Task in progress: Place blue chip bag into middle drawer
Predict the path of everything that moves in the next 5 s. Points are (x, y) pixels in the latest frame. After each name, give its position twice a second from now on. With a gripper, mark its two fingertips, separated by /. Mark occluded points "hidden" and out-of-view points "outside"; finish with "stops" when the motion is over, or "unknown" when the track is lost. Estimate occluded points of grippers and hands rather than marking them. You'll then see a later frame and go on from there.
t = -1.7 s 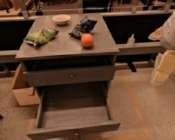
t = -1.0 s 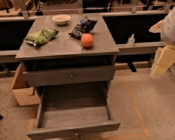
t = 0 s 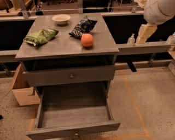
robot gripper: (134, 0)/(138, 45) (128, 0)/(132, 42) (125, 0)/(130, 42) (122, 0)/(129, 42) (113, 2)/(121, 38) (105, 2)/(116, 35) (99, 1)/(110, 31) (94, 0)/(105, 28) (92, 1)/(105, 28) (90, 2)/(104, 28) (86, 5)/(102, 28)

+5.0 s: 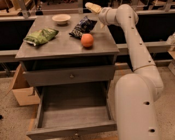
blue chip bag: (83, 27) (83, 27) (83, 27) (81, 28) (80, 28) (80, 25) (77, 20) (74, 16) (75, 20) (78, 25) (73, 30)
robot gripper: (86, 5)/(102, 28) (83, 9)/(100, 29) (82, 12)/(96, 27) (83, 16)/(92, 25) (84, 19)/(87, 22) (85, 15)/(87, 17) (81, 9)/(83, 11) (78, 4)/(80, 7) (80, 6)/(82, 9) (82, 11)/(84, 14) (77, 15)/(79, 17)

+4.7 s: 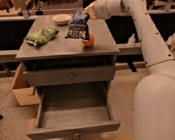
blue chip bag: (79, 27) (70, 31) (62, 35) (55, 42) (51, 53) (49, 62) (46, 72) (45, 88) (50, 109) (57, 110) (63, 112)
robot gripper: (82, 12)/(85, 15) (74, 16)/(76, 19) (65, 20)/(68, 22) (58, 26)/(60, 29) (54, 38)/(56, 41) (50, 47)/(53, 49) (49, 56)/(51, 59) (48, 71)/(50, 73) (51, 91)/(54, 92) (57, 93)/(59, 95) (62, 96)/(65, 98)

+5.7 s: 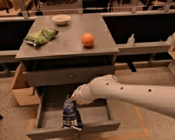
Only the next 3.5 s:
blue chip bag: (71, 114) (75, 113) (77, 111) (76, 111) (75, 109) (76, 110) (77, 111) (77, 111)
robot gripper: (70, 100)/(72, 101) (73, 100)/(76, 101) (76, 99)/(78, 101) (75, 100)/(78, 101) (74, 99)/(77, 101) (74, 98)/(81, 103) (71, 90)/(92, 108) (71, 92)/(93, 109)

